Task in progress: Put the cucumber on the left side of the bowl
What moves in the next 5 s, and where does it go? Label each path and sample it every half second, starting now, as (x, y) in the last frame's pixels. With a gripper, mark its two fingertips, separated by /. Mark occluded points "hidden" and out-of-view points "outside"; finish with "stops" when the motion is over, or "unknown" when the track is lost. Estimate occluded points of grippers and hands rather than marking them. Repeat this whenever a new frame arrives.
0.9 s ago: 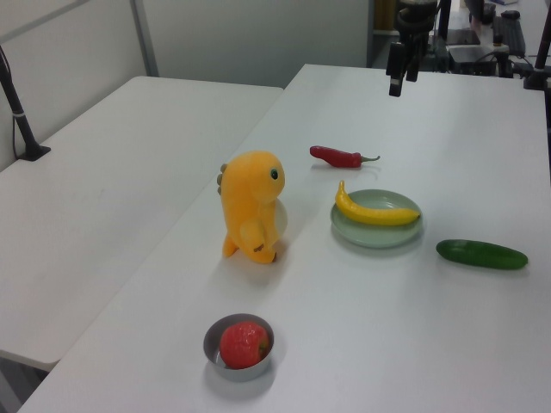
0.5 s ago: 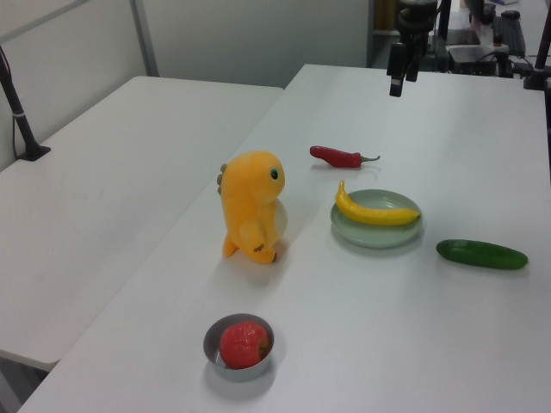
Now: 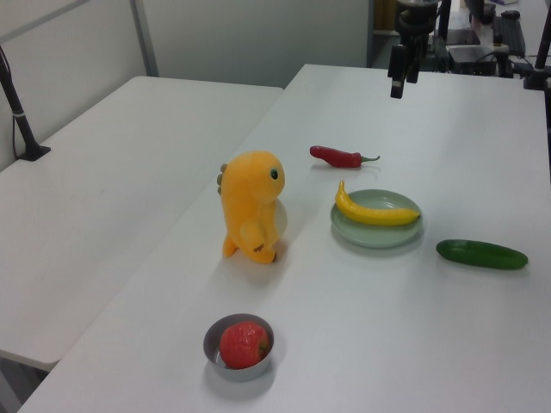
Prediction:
green cucumber: (482, 254) (482, 254) (482, 254) (482, 254) (482, 254) (482, 254) (471, 249) (438, 229) (377, 213) (322, 245) (281, 296)
gripper: (411, 85)/(397, 99) (425, 101)/(413, 117) (461, 150)/(457, 173) (467, 186)/(466, 211) (473, 213)/(473, 240) (469, 240)/(469, 266) (465, 250)/(465, 264) (431, 230)/(429, 243) (360, 204)/(350, 213) (316, 225)/(306, 234) (269, 288)/(258, 299)

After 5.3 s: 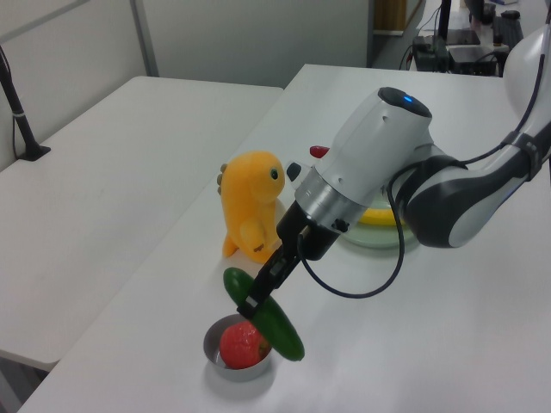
green cucumber: (264, 314) (246, 337) (239, 354) (235, 357) hidden hidden hidden hidden hidden hidden hidden
gripper: (255, 301)/(245, 312) (235, 324)/(225, 337) (230, 341)/(220, 355) (226, 341)/(216, 354) (230, 334)/(215, 355) (229, 329)/(214, 350) (228, 327)/(212, 348) (214, 232)/(194, 242) (299, 200)/(279, 221) (400, 156)/(391, 183) (417, 104)/(399, 123)

